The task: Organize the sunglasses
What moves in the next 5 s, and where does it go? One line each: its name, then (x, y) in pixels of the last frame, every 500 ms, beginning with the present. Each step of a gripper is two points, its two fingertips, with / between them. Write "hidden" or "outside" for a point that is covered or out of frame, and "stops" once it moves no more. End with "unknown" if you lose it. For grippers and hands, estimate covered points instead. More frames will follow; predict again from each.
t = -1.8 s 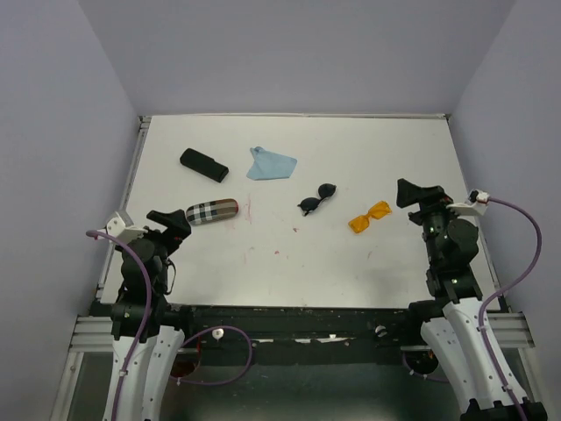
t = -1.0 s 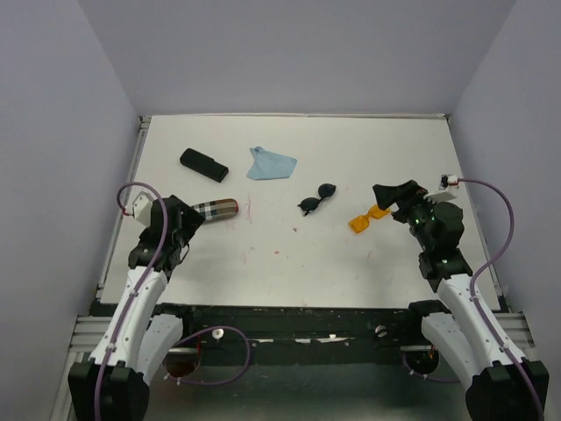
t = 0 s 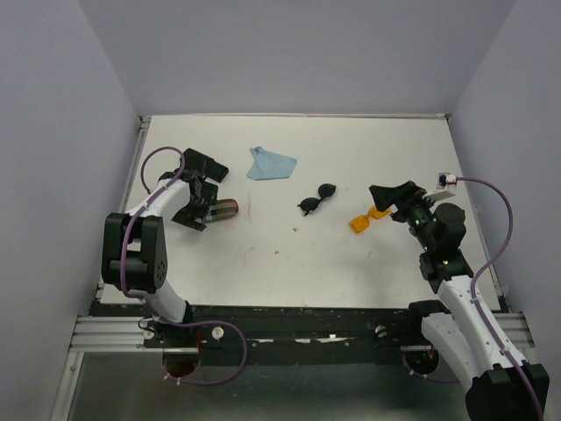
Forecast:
plaid glasses case: (212, 211) (212, 211) (214, 209) (224, 209) (249, 215) (261, 219) (261, 219) (261, 220) (264, 216) (278, 213) (284, 228)
robot's left gripper: (204, 225)/(213, 201) (209, 220)/(219, 197) (218, 217)/(227, 201) (231, 219)/(241, 207) (255, 227)/(266, 217) (254, 227)/(276, 210) (241, 220)/(261, 203) (245, 223)/(262, 209) (249, 224)/(265, 212) (277, 211)/(292, 210) (287, 221)/(294, 233)
robot's right gripper: (373, 186)/(391, 193) (375, 186)/(393, 192) (376, 186)/(395, 192) (376, 188)/(394, 194) (372, 188)/(390, 194) (371, 189)/(389, 194) (371, 189)/(389, 194) (371, 189)/(389, 194) (368, 190)/(386, 194) (319, 221)/(331, 211) (288, 254)/(291, 234)

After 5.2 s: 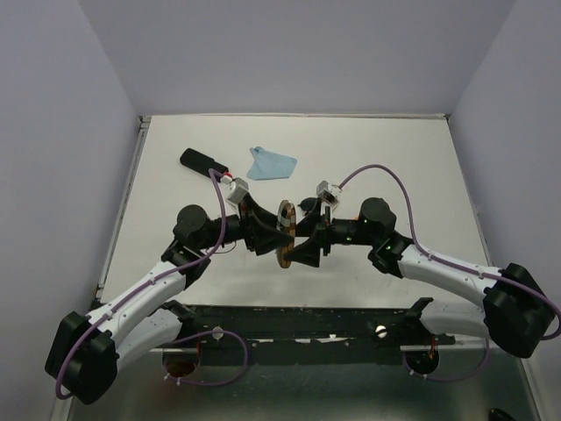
plaid glasses case: (286, 233) (287, 239) (288, 237) (289, 235) (288, 230) (281, 225) (272, 223) (266, 225) (259, 232) (266, 226) (268, 225)
robot's left gripper: (289, 223)/(294, 237) (291, 229)/(294, 244) (289, 227)/(294, 246) (289, 229)/(293, 243) (274, 222)/(280, 233) (267, 224)/(273, 228) (255, 218)/(271, 225) (216, 231)/(239, 219) (213, 234)/(237, 222) stops
robot's right gripper: (285, 254)/(287, 234) (285, 255)/(285, 237) (285, 251)/(286, 238) (287, 253)/(287, 240) (291, 247)/(293, 234) (290, 246)/(293, 233) (278, 239)/(283, 229) (268, 233)/(276, 229) (261, 235)/(269, 233) (264, 230)/(276, 228) (269, 225)/(283, 221)

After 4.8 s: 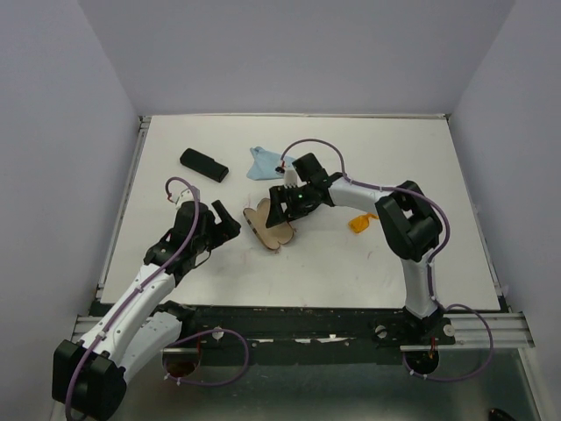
light blue cleaning cloth: (272, 165) (272, 165) (272, 165) (272, 165) (272, 165) (272, 165) (272, 165) (272, 165) (267, 166) (287, 173) (303, 210)
robot's left gripper: (214, 236)/(238, 224) (214, 236)/(238, 224) (215, 238)/(238, 225) (216, 238)/(239, 226) (216, 238)/(239, 225) (216, 236)/(239, 224) (212, 232)/(236, 219) (211, 234)/(235, 220) (211, 234)/(235, 221) (210, 231)/(234, 217) (217, 225)/(241, 213)
robot's right gripper: (267, 226)/(281, 223) (271, 224)/(282, 220) (277, 229)/(288, 225) (267, 246)/(279, 242) (255, 256)/(268, 251) (269, 222)/(290, 215) (276, 173)/(298, 171) (274, 179)/(292, 176) (275, 179)/(275, 179) (286, 164)/(286, 164) (317, 205)/(317, 205)

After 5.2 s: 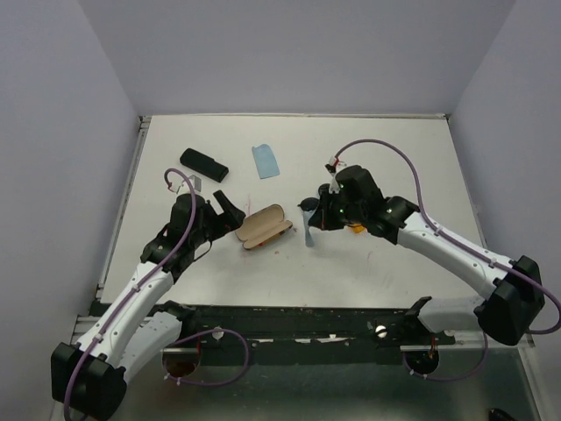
light blue cleaning cloth: (309, 228) (306, 266) (307, 282) (324, 259) (328, 260) (328, 260) (328, 260) (326, 259) (315, 255) (287, 267) (311, 262)
robot's left gripper: (219, 224)/(243, 213) (220, 224)/(244, 213) (223, 225)/(246, 215) (224, 226)/(247, 216) (232, 230)/(256, 222) (235, 235)/(259, 228) (228, 241)/(252, 233) (224, 243)/(248, 233) (221, 242)/(245, 232) (216, 243)/(240, 232) (217, 246)/(241, 235)
robot's right gripper: (309, 223)/(309, 223) (309, 258)/(309, 258) (313, 268)/(313, 268) (342, 240)/(346, 242) (337, 235)/(353, 239) (326, 245)/(342, 248) (331, 252)/(346, 255) (326, 259)/(338, 263) (322, 249)/(322, 249) (296, 259)/(296, 259) (342, 245)/(354, 245)

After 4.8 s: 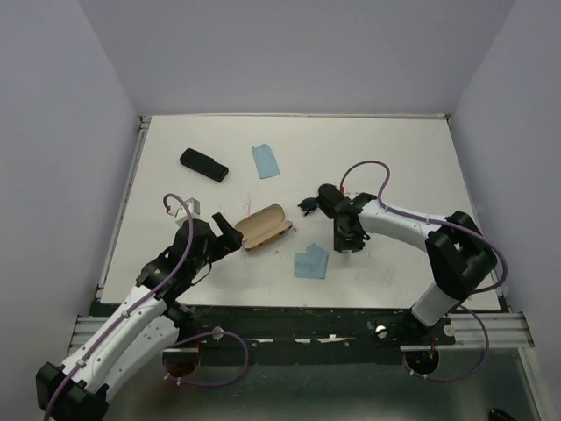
light blue cleaning cloth: (311, 262) (311, 262) (311, 262) (311, 262) (311, 262) (303, 244) (313, 253) (320, 264) (327, 273) stops
robot's left gripper: (216, 245)/(240, 234) (217, 245)/(241, 234) (217, 245)/(241, 234) (217, 245)/(241, 234) (217, 245)/(241, 234) (216, 245)/(240, 234) (214, 246)/(239, 235) (237, 254)/(261, 247) (279, 251)/(296, 249) (297, 256)/(308, 255) (306, 263)/(315, 262)
robot's right gripper: (342, 250)/(352, 251) (308, 258)/(320, 256) (291, 273)/(302, 270) (297, 272)/(298, 271) (303, 267)/(303, 267) (310, 236)/(310, 236) (313, 259)/(313, 259) (321, 293)/(321, 293) (330, 294)/(330, 294) (331, 290)/(331, 290) (328, 288)/(328, 288)

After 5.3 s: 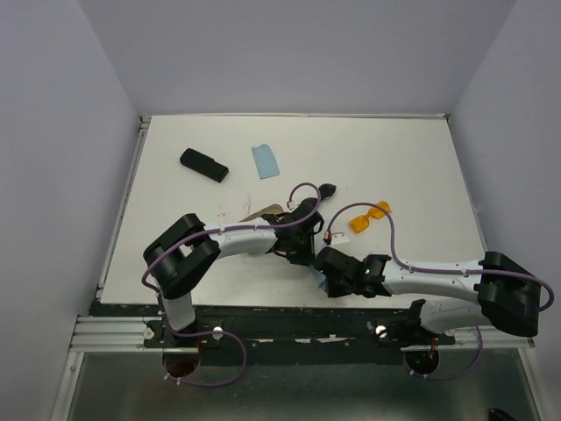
light blue cleaning cloth: (326, 275) (326, 275) (317, 262) (305, 273) (300, 277) (315, 259) (318, 256) (316, 256) (315, 257) stops
robot's left gripper: (309, 264)/(315, 263) (310, 263)/(310, 263) (306, 250)/(306, 250) (291, 255)/(291, 255) (296, 253)/(296, 253) (325, 234)/(325, 234) (329, 230)/(329, 230) (321, 235)/(321, 235) (313, 239)/(313, 239) (308, 241)/(308, 241) (304, 242)/(304, 242)
robot's right gripper: (328, 288)/(328, 288) (327, 287)/(327, 287) (320, 280)/(320, 280) (306, 290)/(306, 290) (311, 283)/(311, 283) (340, 255)/(340, 255) (343, 258)/(343, 258) (328, 263)/(328, 263) (321, 266)/(321, 266) (318, 268)/(318, 268) (316, 272)/(317, 272)

